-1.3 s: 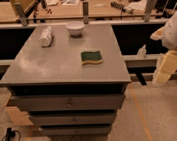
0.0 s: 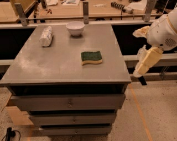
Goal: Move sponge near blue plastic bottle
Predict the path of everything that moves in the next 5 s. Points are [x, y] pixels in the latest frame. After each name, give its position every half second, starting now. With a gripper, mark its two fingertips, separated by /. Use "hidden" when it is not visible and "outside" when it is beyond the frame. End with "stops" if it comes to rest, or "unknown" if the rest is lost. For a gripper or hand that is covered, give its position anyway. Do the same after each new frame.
green and yellow sponge: [92, 58] [92, 58] [92, 58] [92, 58] [92, 58] [92, 58] [91, 57] [90, 57] [89, 55] [87, 53] [86, 50]
robot gripper: [136, 75]/[134, 34] [127, 73]/[126, 36] [118, 71]/[118, 39] [110, 69]/[111, 42] [105, 67]/[107, 44] [101, 67]/[102, 45] [97, 65]/[99, 47] [95, 62]/[96, 49] [93, 60]/[94, 48] [91, 57]/[93, 46] [89, 55]/[92, 44]

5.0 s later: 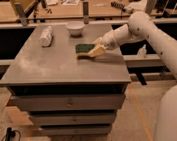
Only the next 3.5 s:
green and yellow sponge: [86, 50] [78, 45] [70, 40] [64, 37] [62, 40] [61, 43] stops
robot gripper: [89, 55]/[92, 44] [81, 50]/[84, 40] [73, 44]/[77, 36] [67, 41]/[71, 34] [64, 43]/[68, 36] [62, 46]/[67, 37] [67, 46]/[72, 38] [72, 44]/[77, 38]

